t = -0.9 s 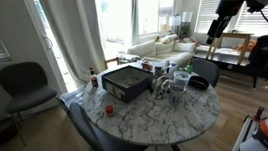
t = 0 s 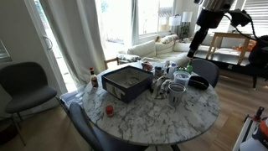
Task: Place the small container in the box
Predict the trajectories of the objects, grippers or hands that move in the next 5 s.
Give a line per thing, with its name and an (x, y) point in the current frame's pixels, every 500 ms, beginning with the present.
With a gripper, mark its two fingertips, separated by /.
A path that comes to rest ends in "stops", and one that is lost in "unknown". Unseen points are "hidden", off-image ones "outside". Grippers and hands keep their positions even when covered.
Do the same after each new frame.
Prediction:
small container with red lid: (110, 111) (110, 111) (110, 111) (110, 111) (110, 111) (110, 111) (110, 111) (110, 111) (108, 106) (104, 95) (100, 84)
gripper: (194, 50)/(189, 57) (166, 76)/(164, 87) (163, 80)/(160, 92) (145, 98)/(139, 115) (130, 107)/(122, 122) (123, 105)/(112, 117) (117, 100)/(106, 111) (111, 101)/(101, 112) (114, 104)/(104, 114) (110, 106)/(105, 111) (101, 89)/(94, 93)

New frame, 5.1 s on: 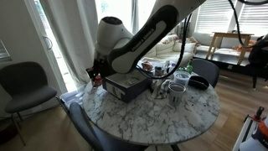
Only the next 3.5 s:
small container with red lid: (98, 81) (102, 71) (111, 68) (118, 69) (121, 69) (121, 73) (121, 77) (121, 81)
gripper: (101, 77)/(94, 80) (104, 69)/(97, 70) (115, 65)/(109, 67) (119, 66)/(114, 68) (123, 67)/(118, 69) (125, 74)/(121, 76) (123, 78)/(119, 80) (123, 80)/(118, 82)

